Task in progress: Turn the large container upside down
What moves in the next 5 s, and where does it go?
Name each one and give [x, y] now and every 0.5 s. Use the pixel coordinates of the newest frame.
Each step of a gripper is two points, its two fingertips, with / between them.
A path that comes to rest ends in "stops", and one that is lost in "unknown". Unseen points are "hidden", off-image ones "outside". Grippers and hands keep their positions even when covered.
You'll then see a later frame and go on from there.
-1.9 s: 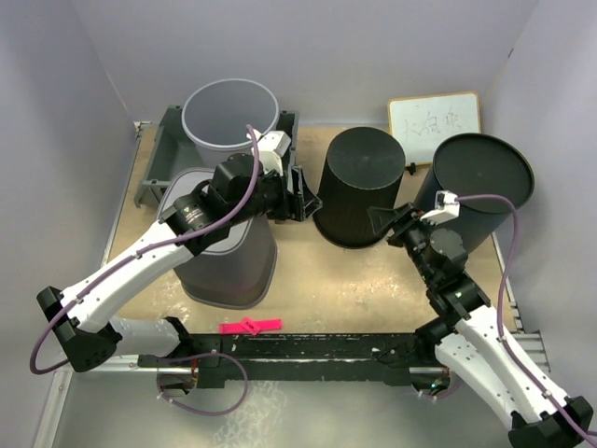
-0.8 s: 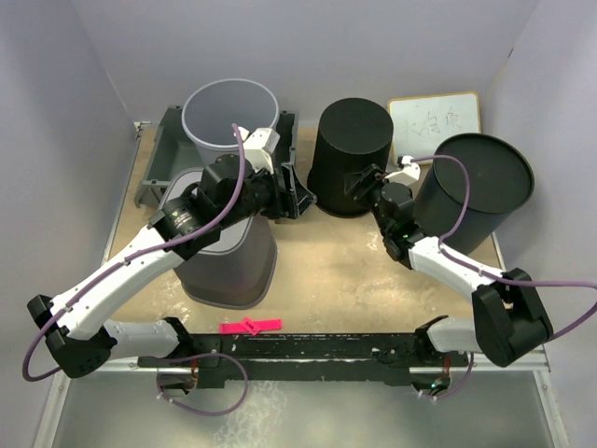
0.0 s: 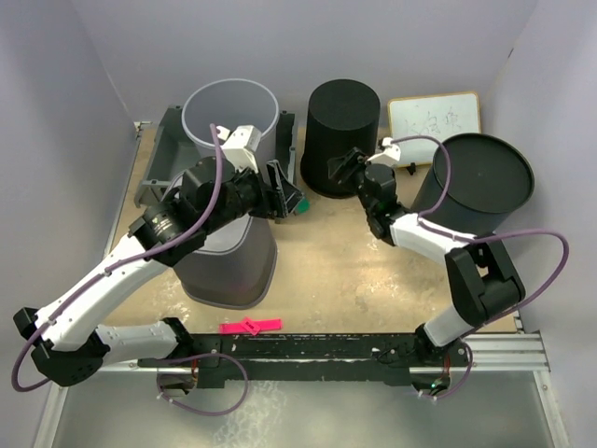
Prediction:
grey rounded square bin: [217, 238] [217, 238] [202, 240] [168, 245] [151, 244] [141, 243] stops
light grey round bucket: [233, 138] [233, 138] [233, 138] [233, 138] [233, 138] [233, 138] [233, 138] [228, 141] [250, 106] [294, 148] [341, 227]
robot's left gripper: [280, 190]/[303, 193] [279, 193]/[303, 196] [265, 205]/[290, 206] [204, 209]/[234, 202] [235, 167]/[265, 164] [244, 145]/[276, 143] [246, 118]/[276, 119] [269, 133]/[271, 133] [286, 98]/[289, 98] [296, 127]/[299, 128] [358, 225]/[360, 226]
robot's right gripper: [330, 161]/[347, 168] [311, 184]/[327, 188] [328, 163]/[344, 170] [286, 224]/[301, 226] [201, 265]/[214, 261] [246, 262]/[260, 257] [330, 240]/[352, 237] [353, 245]/[378, 245] [357, 243]/[382, 243] [419, 199]/[450, 203] [442, 204]/[476, 209]

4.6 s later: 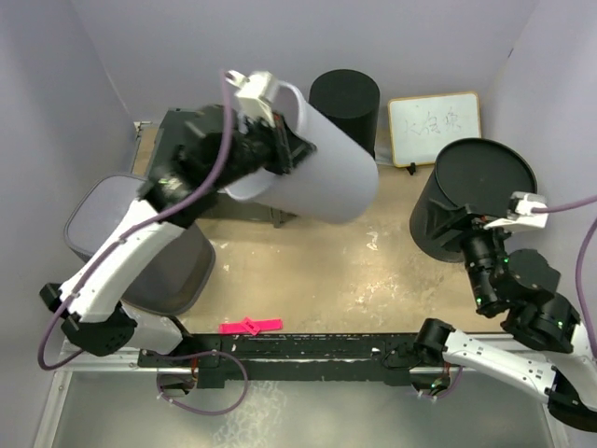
light grey round bucket: [300, 157] [348, 239] [364, 252] [362, 252] [360, 250] [357, 246] [355, 244] [352, 239] [349, 216] [350, 209] [378, 235]
robot's left gripper: [313, 146]/[315, 146] [358, 226]/[359, 227] [324, 243]/[340, 247] [306, 245]/[327, 250] [301, 239]/[320, 244] [309, 241]/[311, 241] [306, 241]/[308, 241] [301, 240]/[303, 240] [293, 249]/[295, 249] [297, 251]/[299, 251] [313, 260]/[315, 260]
robot's right gripper: [429, 198]/[459, 203] [438, 204]/[473, 209] [419, 212]/[457, 216] [382, 238]/[421, 235] [361, 237]/[399, 231] [378, 207]/[412, 210] [395, 218]/[420, 232] [391, 217]/[412, 230] [384, 203]/[405, 207] [379, 203]/[399, 203] [369, 210]/[383, 201]

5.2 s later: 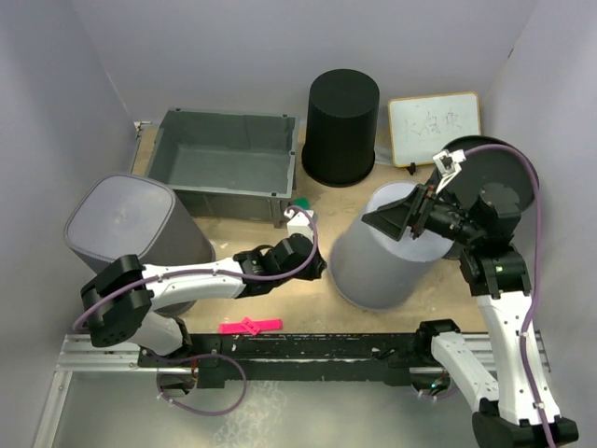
light grey round bucket: [390, 246] [389, 259] [389, 258] [392, 258] [395, 259] stops
large grey-green rectangular crate: [220, 165] [220, 165] [220, 165] [220, 165] [220, 165] [223, 161] [228, 150] [236, 120] [227, 124] [240, 110] [240, 105]
robot's left gripper: [323, 263]/[325, 263] [310, 236]/[323, 238] [256, 194]/[280, 193] [243, 180]/[267, 178] [277, 163]/[302, 167] [287, 176]/[292, 177] [284, 144]/[288, 145] [254, 101]/[259, 100] [242, 102]/[246, 100] [232, 78]/[235, 75] [239, 75]/[240, 72]
robot's right gripper: [365, 214]/[378, 207] [368, 214]/[385, 205] [309, 231]/[325, 213] [316, 236]/[343, 221] stops

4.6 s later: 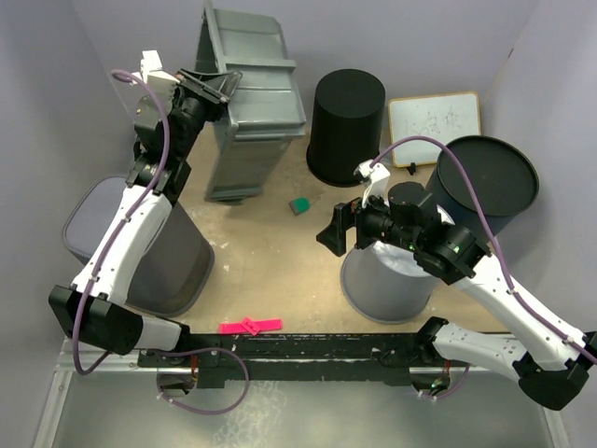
large grey-green rectangular crate: [247, 105] [238, 105] [225, 109] [218, 123] [211, 137] [210, 141] [210, 144] stops
robot's left gripper: [236, 75]/[237, 72] [232, 75]/[232, 72] [193, 93]/[192, 90] [178, 121]/[176, 118] [179, 139]/[178, 136] [183, 157]/[190, 141] [177, 166]/[195, 148] [182, 170]/[202, 154] [185, 172]/[205, 157] stops
robot's right gripper: [319, 235]/[346, 219] [318, 235]/[345, 219] [318, 235]/[345, 219] [317, 236]/[343, 220] [312, 236]/[338, 220] [302, 235]/[326, 220] [267, 201]/[284, 189] [250, 168]/[265, 164] [243, 148]/[253, 148] [247, 142]/[255, 143] [251, 139]/[254, 140]

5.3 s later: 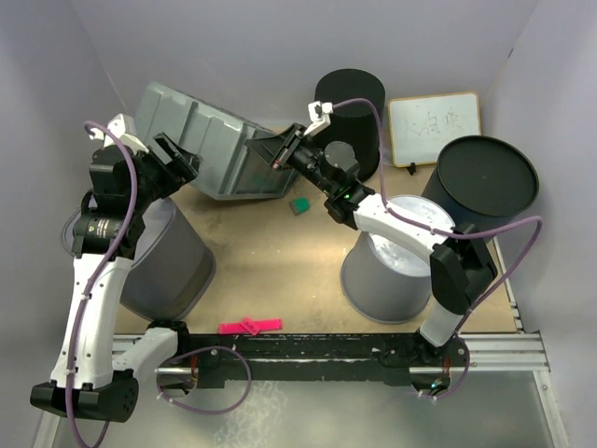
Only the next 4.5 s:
light grey round bucket: [397, 259] [397, 259] [397, 259] [401, 260] [409, 262] [414, 263] stops
large grey-green rectangular crate: [212, 146] [208, 143] [208, 152] [212, 157] [217, 162] [221, 166] stops
robot's left gripper: [173, 173]/[199, 158] [156, 169]/[185, 154] [148, 156]/[178, 143] [156, 158]/[184, 145] [162, 161]/[189, 148] [163, 160]/[191, 146] [158, 167]/[185, 152] [140, 191]/[171, 173] [132, 192]/[163, 173] [132, 191]/[164, 172]
robot's right gripper: [249, 140]/[252, 140] [250, 135]/[253, 135] [246, 149]/[248, 149] [245, 162]/[247, 161] [258, 186]/[260, 186] [265, 186]/[277, 187] [279, 147]/[307, 138] [355, 182]/[394, 178] [359, 181]/[397, 178] [364, 179]/[403, 177]

